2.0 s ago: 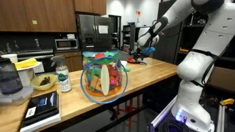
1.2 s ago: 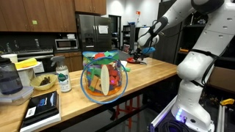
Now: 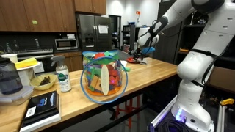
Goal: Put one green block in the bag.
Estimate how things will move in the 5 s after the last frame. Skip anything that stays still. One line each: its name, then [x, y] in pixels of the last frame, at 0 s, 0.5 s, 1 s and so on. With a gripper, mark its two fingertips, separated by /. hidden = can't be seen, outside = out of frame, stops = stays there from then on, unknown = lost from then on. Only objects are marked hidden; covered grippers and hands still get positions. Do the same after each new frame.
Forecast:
gripper: [142, 60]/[136, 63] [139, 58]/[133, 61] [134, 56]/[128, 58] [129, 55]/[125, 58] [129, 55]/[124, 58] [129, 57]/[125, 60] [130, 61]/[125, 65] [130, 65]/[125, 69] stops

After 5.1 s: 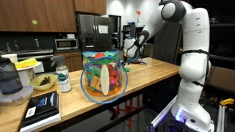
green cylindrical block: [124, 68] [124, 68] [124, 68] [125, 69] [123, 66] [122, 64] [120, 58] [120, 51] [118, 45] [112, 41] [105, 42]
gripper: [128, 65]/[123, 68] [127, 66]/[122, 69] [126, 68]/[123, 70] [126, 69]/[124, 70] [127, 68]/[125, 70] [124, 65]/[122, 67] [121, 59]/[119, 61] [122, 52]/[119, 54] [121, 45]/[118, 46] [115, 41]/[112, 43] [107, 43]/[104, 45]

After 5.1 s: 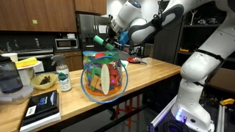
green cylindrical block: [104, 43] [104, 48] [104, 53] [103, 53] [102, 52] stops
gripper: [106, 44]/[103, 46] [106, 49]/[102, 54] [111, 49]/[105, 54] [112, 49]/[107, 54] [111, 47]/[105, 51] [116, 45]/[109, 47] [124, 47]/[117, 49] [131, 55]/[124, 58] [134, 61]/[128, 65] [132, 63]/[126, 65] [128, 65]/[122, 67]

